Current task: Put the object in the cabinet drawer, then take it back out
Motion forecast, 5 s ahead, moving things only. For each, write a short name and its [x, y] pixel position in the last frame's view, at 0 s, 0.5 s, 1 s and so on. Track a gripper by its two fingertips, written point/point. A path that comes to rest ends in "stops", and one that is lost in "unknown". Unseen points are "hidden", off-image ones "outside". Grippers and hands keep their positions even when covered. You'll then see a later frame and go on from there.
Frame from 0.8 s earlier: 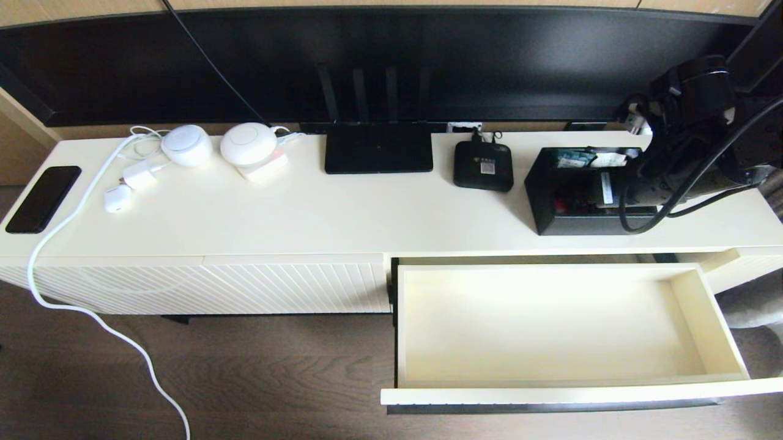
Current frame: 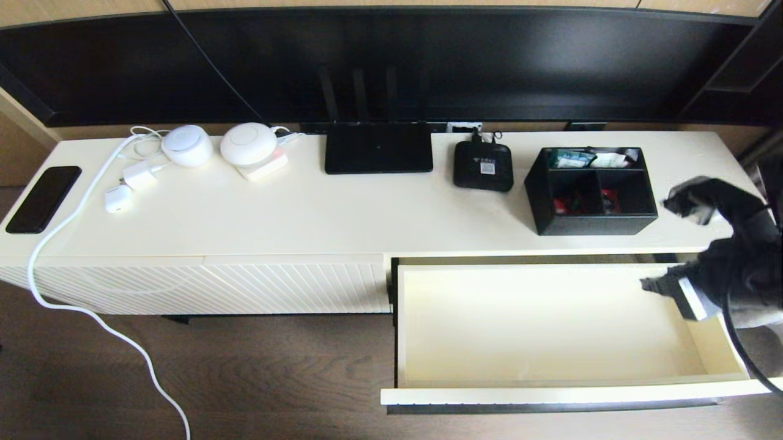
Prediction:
cream cabinet drawer: [563, 334] [563, 334] [563, 334] [561, 324] [556, 296] [548, 269] [542, 244] [539, 235] [537, 229] stops
robot's right gripper: [643, 281]/[666, 272] [619, 390]/[620, 389] [602, 431]/[602, 429] [581, 409]/[581, 407] [573, 362]/[574, 360] [573, 320]/[573, 319] [558, 296]/[559, 295] [543, 289]/[543, 288] [532, 282]/[533, 282] [543, 289]/[544, 289] [616, 298]/[617, 297]

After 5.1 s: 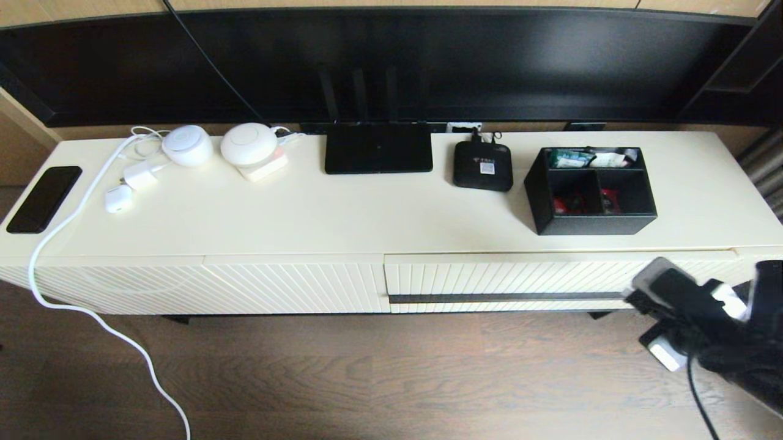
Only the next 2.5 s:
robot's right gripper: [637, 298]/[638, 297] outside outside outside stops

